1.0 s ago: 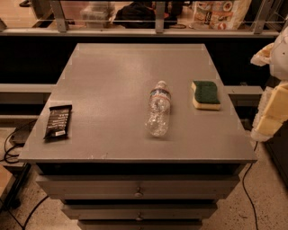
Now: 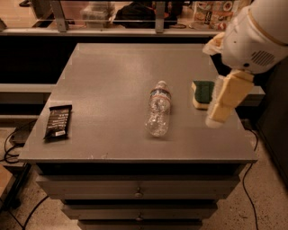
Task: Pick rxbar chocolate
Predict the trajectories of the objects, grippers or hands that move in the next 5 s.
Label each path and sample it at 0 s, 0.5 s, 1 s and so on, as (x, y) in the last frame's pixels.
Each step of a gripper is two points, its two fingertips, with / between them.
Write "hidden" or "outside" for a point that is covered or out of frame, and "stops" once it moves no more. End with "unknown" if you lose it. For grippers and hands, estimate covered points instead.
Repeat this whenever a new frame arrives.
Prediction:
robot gripper: (214, 124)/(204, 50) (175, 118)/(166, 49) (156, 117)/(144, 51) (136, 118)/(128, 55) (111, 120)/(104, 66) (94, 124)/(84, 74) (72, 133)/(62, 84) (63, 138)/(52, 89) (63, 143)/(54, 94) (62, 140)/(58, 100) (58, 134)/(56, 106)

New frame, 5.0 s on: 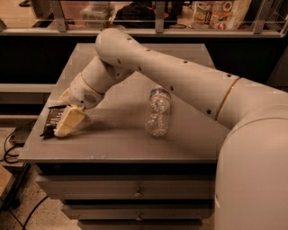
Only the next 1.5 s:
black rxbar chocolate bar: (56, 121) (55, 121) (63, 103) (77, 77)
robot gripper: (58, 134)/(56, 106) (57, 130)/(56, 111) (67, 112)/(64, 94) (81, 87)/(78, 67)

